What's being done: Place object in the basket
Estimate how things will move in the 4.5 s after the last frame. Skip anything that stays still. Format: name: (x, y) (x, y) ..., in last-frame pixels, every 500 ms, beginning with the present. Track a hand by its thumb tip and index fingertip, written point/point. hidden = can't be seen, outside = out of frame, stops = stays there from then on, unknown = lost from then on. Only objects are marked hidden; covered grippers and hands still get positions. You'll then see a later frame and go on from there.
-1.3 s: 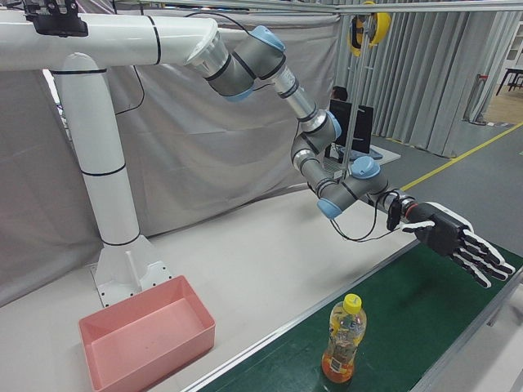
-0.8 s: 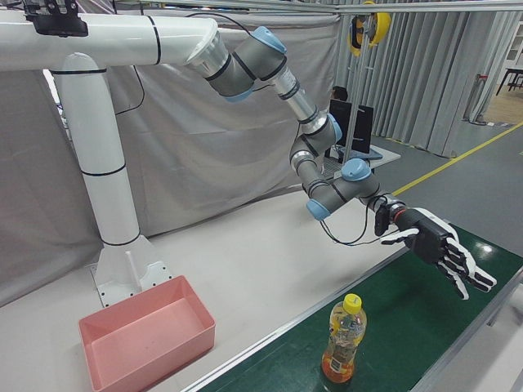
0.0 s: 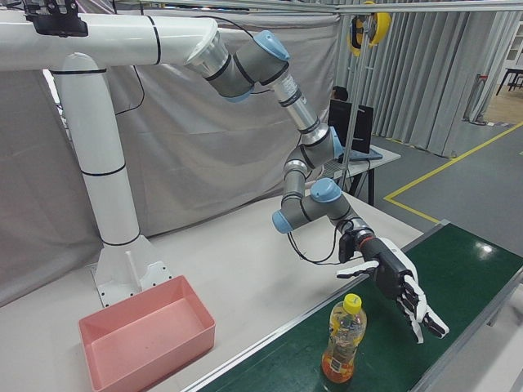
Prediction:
plastic tea bottle with yellow cap: (344, 341) (344, 341) (343, 341) (343, 341) (340, 339) (326, 330) (290, 312) (210, 295) (181, 296) (162, 300)
five-fingered robot hand: (337, 274)/(419, 319) (325, 285)/(402, 336) (312, 295)/(385, 353) (300, 306)/(367, 370) (311, 326)/(344, 354) (305, 332)/(316, 337) (266, 314)/(275, 320) (190, 291)/(194, 310) (162, 285)/(164, 311) (144, 282)/(145, 313)

